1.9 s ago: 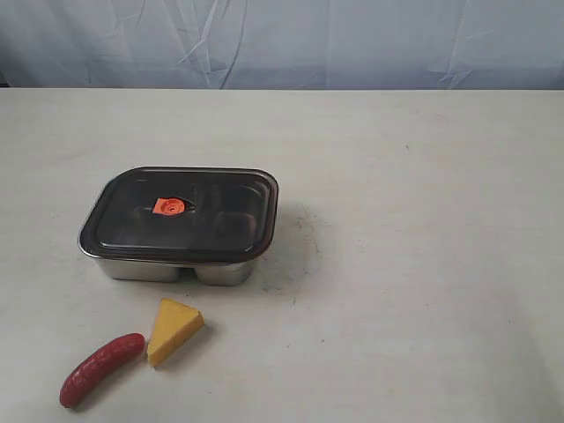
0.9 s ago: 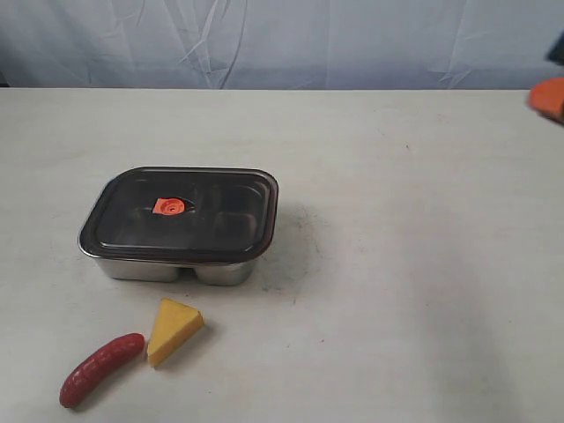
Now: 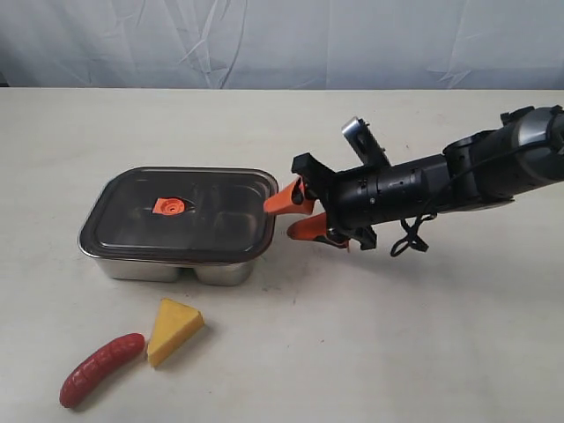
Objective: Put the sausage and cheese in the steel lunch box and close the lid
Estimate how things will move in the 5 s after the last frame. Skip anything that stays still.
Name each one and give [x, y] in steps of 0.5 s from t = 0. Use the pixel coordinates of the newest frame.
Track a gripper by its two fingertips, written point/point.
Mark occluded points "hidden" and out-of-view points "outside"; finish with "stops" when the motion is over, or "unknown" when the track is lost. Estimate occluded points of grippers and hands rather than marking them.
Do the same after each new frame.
transparent lid with orange valve: [181, 214] [181, 214] [179, 214] [172, 197] [210, 168] [326, 158] [356, 184] [351, 226] [350, 245] stops
robot's right gripper: [264, 208]/[290, 232] [251, 218]/[278, 240] [258, 223]/[264, 229] [252, 205]/[257, 209] [266, 135]/[271, 137] [382, 69]/[387, 61] [403, 185]/[403, 179] [368, 293]/[368, 291] [335, 347]/[353, 292] [309, 324]/[323, 300] [293, 308]/[293, 308]

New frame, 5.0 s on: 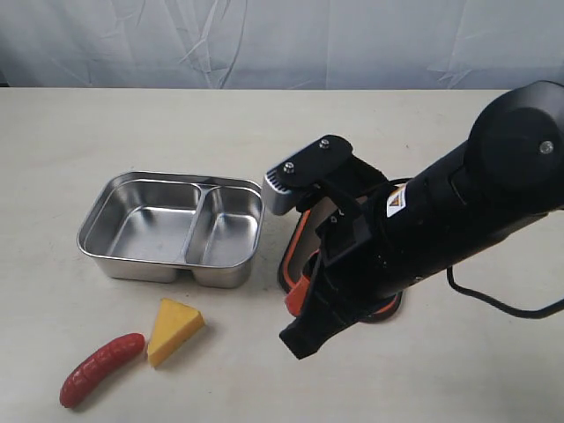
red sausage: [100, 368] [100, 368] [100, 368] [100, 368] [100, 368] [99, 366] [110, 320] [128, 244] [145, 213] [155, 215] [158, 211]
robot's left gripper: outside outside outside [75, 329]/[75, 329] [60, 331]/[87, 362] [85, 363]/[109, 396] [71, 397]/[85, 417] [86, 233]/[106, 253] [126, 189]/[160, 215] [119, 265]/[156, 283] [154, 287]/[192, 314]
robot's right gripper: [293, 308]/[293, 308] [290, 312]/[290, 312] [290, 307]/[290, 307] [292, 308]/[292, 308] [296, 311]/[296, 311] [296, 313]/[296, 313] [298, 312]/[298, 312] [299, 312]/[299, 312] [301, 315]/[301, 315] stops

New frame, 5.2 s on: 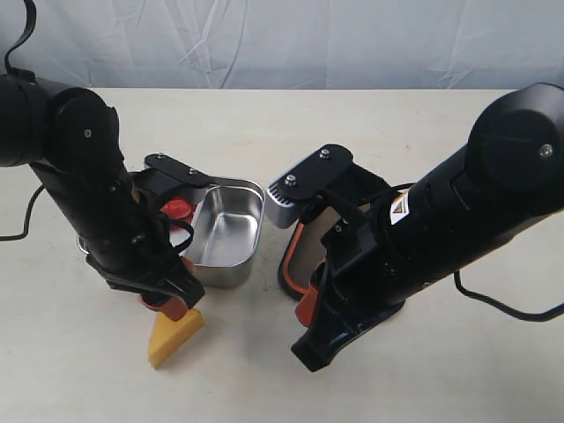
transparent lid with orange valve: [347, 249] [347, 249] [347, 249] [347, 249] [347, 249] [347, 249] [347, 249] [347, 249] [347, 249] [347, 249] [361, 230]
yellow cheese wedge: [174, 330] [174, 330] [172, 330] [171, 321] [192, 284] [213, 247] [225, 226] [224, 237] stops
robot's left gripper: [146, 286]/[184, 315] [142, 303]/[180, 330] [151, 320]/[190, 345] [160, 342]/[187, 359] [167, 330]/[193, 348] [202, 226]/[227, 245] [208, 214]/[241, 240] [193, 202]/[194, 202] stops
robot's right gripper: [302, 318]/[302, 318] [302, 318]/[302, 318] [302, 317]/[302, 317] [302, 317]/[302, 317] [309, 300]/[309, 300] [355, 265]/[355, 265] [372, 250]/[372, 250] [458, 210]/[485, 209] [401, 256]/[440, 261] [389, 263]/[425, 265] [409, 272]/[420, 272]

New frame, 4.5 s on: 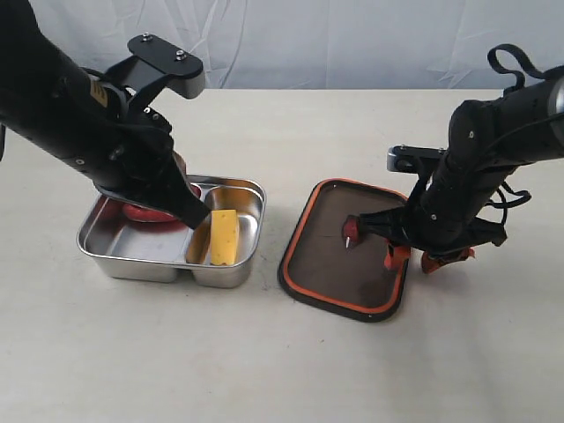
transparent lid with orange valve: [347, 249] [361, 230] [375, 211] [345, 145] [301, 111] [251, 102] [216, 114] [198, 145] [179, 175] [183, 191] [187, 197]
robot's left gripper: [192, 205]/[192, 205] [194, 203]/[194, 203] [213, 173]/[256, 183] [224, 115]/[261, 102] [231, 101]/[267, 92] [239, 100]/[248, 101] [156, 96]/[164, 105] [136, 98]/[138, 113] [140, 159]/[140, 173] [157, 188]/[156, 201] [168, 201]/[167, 216]
robot's right gripper: [389, 263]/[425, 265] [409, 272]/[420, 272] [427, 222]/[439, 221] [424, 156]/[436, 156] [350, 140]/[361, 142] [329, 142]/[341, 143] [357, 113]/[408, 109] [387, 113]/[441, 105] [391, 131]/[444, 121] [392, 135]/[445, 125] [393, 144]/[446, 133]

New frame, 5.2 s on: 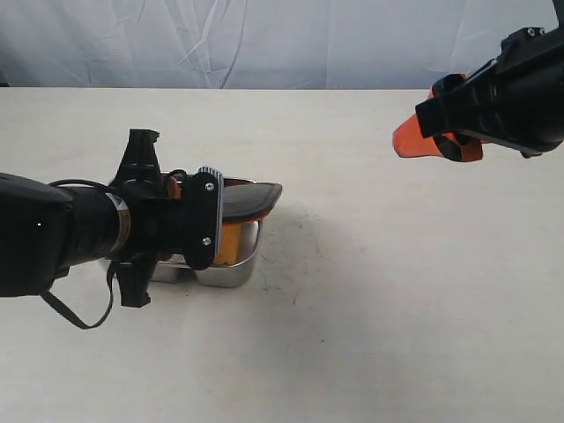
transparent lid with orange valve: [191, 202] [188, 207] [187, 216] [187, 222] [186, 226] [185, 228] [183, 228] [183, 225] stops
robot's left gripper: [178, 197]/[177, 233] [154, 198]/[158, 247] [151, 214]/[160, 263] [153, 228]/[167, 276] [144, 238]/[161, 285] [142, 241]/[159, 287] [136, 246]/[155, 291] [131, 220]/[157, 263] [138, 192]/[154, 219] [86, 249]/[86, 249] [71, 257]/[72, 258]
robot's right gripper: [393, 146]/[446, 135] [393, 150]/[446, 139] [393, 151]/[446, 140] [393, 152]/[447, 141] [394, 153]/[447, 142] [393, 153]/[446, 142] [393, 155]/[446, 145] [389, 155]/[442, 146] [383, 159]/[435, 152] [338, 244]/[338, 244] [258, 329]/[258, 329]

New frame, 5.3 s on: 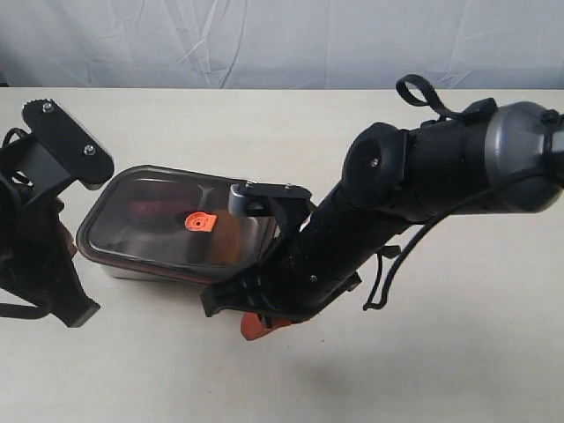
transparent lid with orange valve: [178, 224] [177, 224] [175, 219] [174, 216] [172, 213] [169, 209] [170, 211] stops
robot's left gripper: [67, 254]/[68, 255] [67, 254]/[68, 254] [65, 251]/[65, 252] [65, 251]/[65, 252] [64, 250]/[65, 251] [64, 250]/[65, 251] [64, 250]/[65, 251] [101, 206]/[102, 206] [125, 182]/[125, 182] [133, 211]/[134, 211] [123, 225]/[124, 225]
robot's right gripper: [247, 333]/[247, 333] [234, 317]/[234, 317] [234, 296]/[234, 296] [235, 286]/[235, 286] [235, 284]/[235, 284] [232, 262]/[232, 262] [235, 276]/[235, 276] [255, 223]/[255, 223] [231, 220]/[231, 220] [234, 234]/[234, 234] [232, 240]/[232, 240]

